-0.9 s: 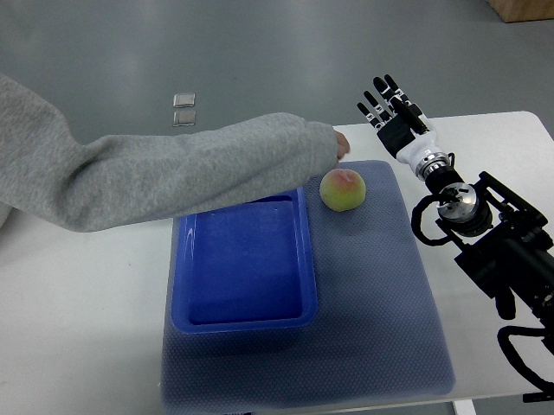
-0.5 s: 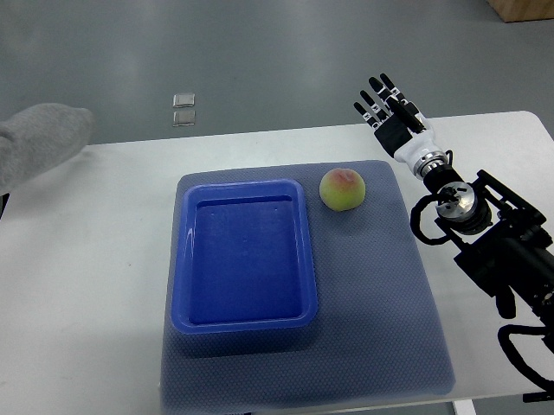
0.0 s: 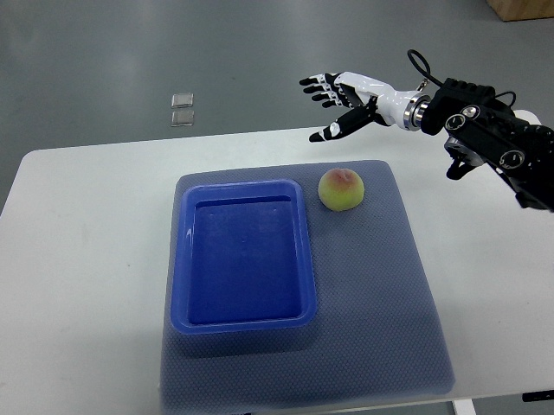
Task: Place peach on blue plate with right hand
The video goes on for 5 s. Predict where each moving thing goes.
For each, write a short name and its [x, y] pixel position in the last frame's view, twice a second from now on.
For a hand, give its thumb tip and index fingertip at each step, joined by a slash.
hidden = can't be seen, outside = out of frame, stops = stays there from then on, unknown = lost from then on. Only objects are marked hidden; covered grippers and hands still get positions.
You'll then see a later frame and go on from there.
yellow-red peach: [343, 189] [343, 189] [342, 189] [341, 190] [339, 191] [302, 189] [265, 188] [245, 199] [249, 230] [250, 250] [253, 251]
right robot hand: [312, 139]/[301, 83] [340, 172]/[306, 131] [357, 197]/[311, 165] [356, 206]/[316, 175] [353, 206]/[321, 176] [318, 204]/[283, 174] [283, 203]/[245, 172] [264, 215]/[225, 184] [267, 241]/[228, 209] [266, 241]/[216, 206] [210, 170]/[159, 115]

